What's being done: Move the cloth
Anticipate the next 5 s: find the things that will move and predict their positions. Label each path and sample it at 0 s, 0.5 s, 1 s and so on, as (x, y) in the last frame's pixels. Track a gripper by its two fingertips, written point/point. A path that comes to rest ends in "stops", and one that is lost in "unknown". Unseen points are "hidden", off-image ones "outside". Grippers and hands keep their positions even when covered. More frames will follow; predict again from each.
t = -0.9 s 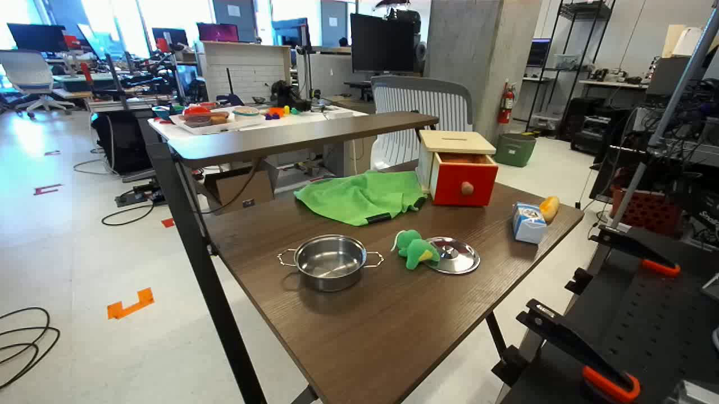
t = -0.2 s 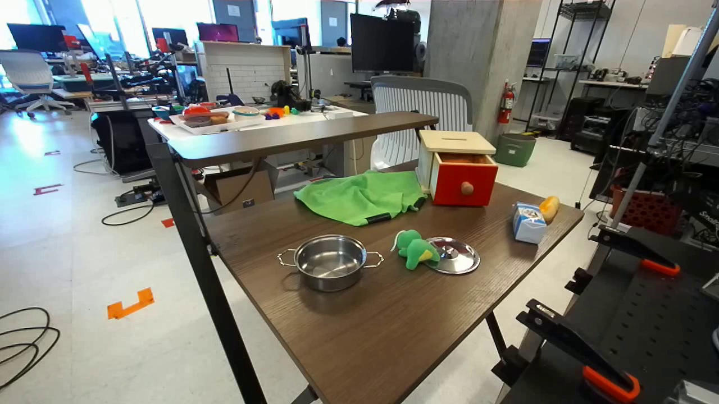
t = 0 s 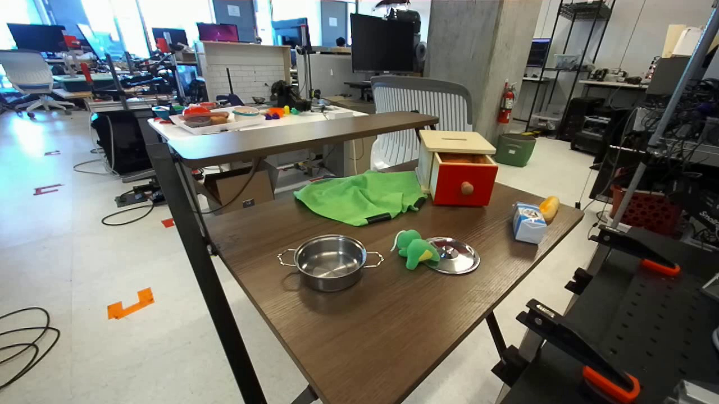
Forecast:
green cloth: (361, 196) (361, 196) (361, 196) (361, 196) (361, 196) (361, 196) (361, 197) (360, 198) (352, 203) (330, 214) (316, 221)
gripper: outside (536, 75)/(460, 74) (458, 127)/(400, 123) (431, 159)/(383, 153) (417, 175)/(375, 170) (414, 185)/(376, 179) (410, 194)/(372, 188) (408, 206)/(371, 199) (401, 210)/(363, 204) (384, 223)/(342, 220) (371, 235)/(324, 234)

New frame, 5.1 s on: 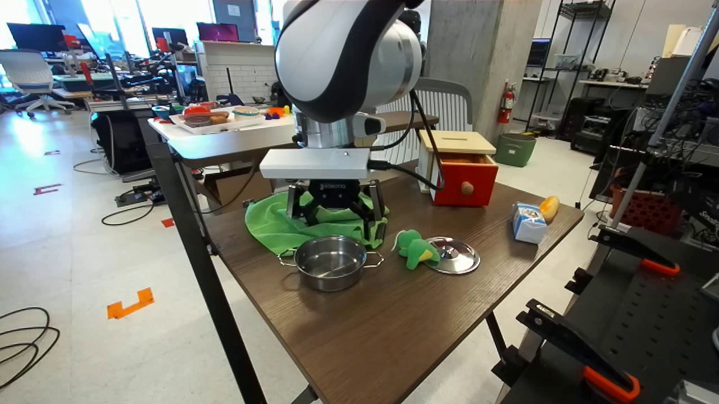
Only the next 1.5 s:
green cloth: (313, 222) (298, 230) (304, 228) (313, 226)
gripper: (367, 238)/(319, 237) (353, 248)/(302, 249) (369, 241)/(320, 242) (399, 200)/(350, 203)

